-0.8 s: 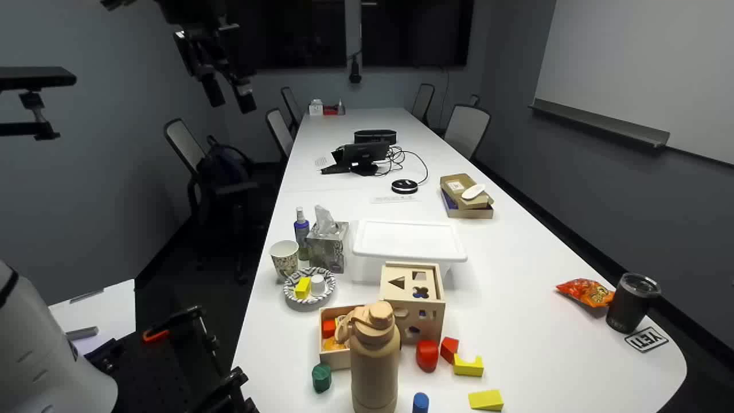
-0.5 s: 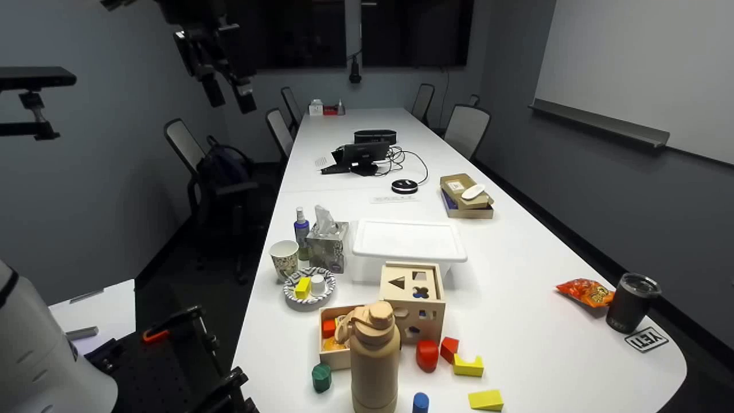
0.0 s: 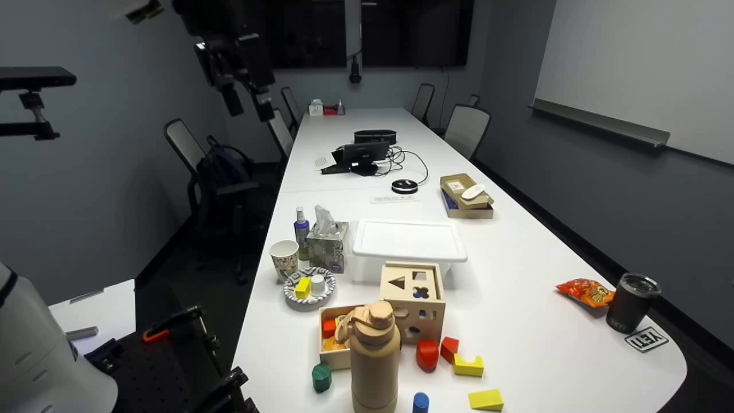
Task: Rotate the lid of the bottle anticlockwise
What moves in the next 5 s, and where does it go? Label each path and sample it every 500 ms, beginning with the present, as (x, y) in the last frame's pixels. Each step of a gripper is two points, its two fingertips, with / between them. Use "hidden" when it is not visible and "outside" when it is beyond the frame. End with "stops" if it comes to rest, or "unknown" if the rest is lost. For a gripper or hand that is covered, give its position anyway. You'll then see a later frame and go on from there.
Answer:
gripper: (266, 120)/(237, 114) (329, 182)/(300, 172) (356, 264)/(330, 238) (370, 307)/(346, 274) (387, 327)/(363, 294) (394, 330)/(370, 300) (388, 323)/(375, 307) (386, 314)/(373, 299) (389, 310)/(372, 297) (391, 309)/(370, 299) (391, 303)/(369, 297)

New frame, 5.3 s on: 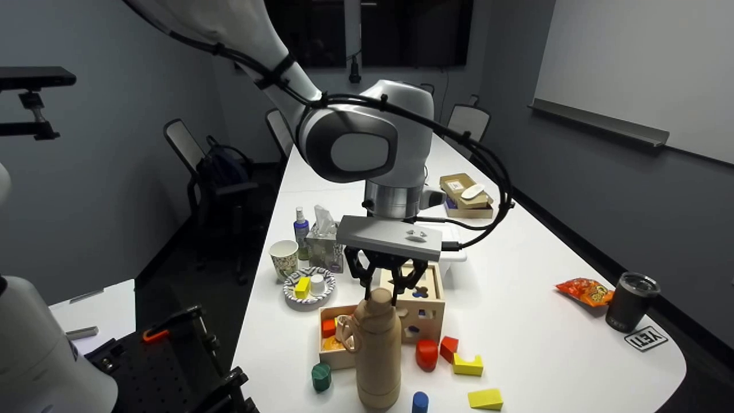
gripper: (392, 302)/(369, 297) (392, 302)/(369, 300) (390, 298)/(367, 297) (393, 302)/(371, 296) (394, 305)/(375, 296) (390, 303)/(375, 293) (390, 307)/(378, 296) (389, 309)/(379, 297) (385, 316)/(374, 299) (383, 324)/(367, 296) (387, 306)/(372, 278)

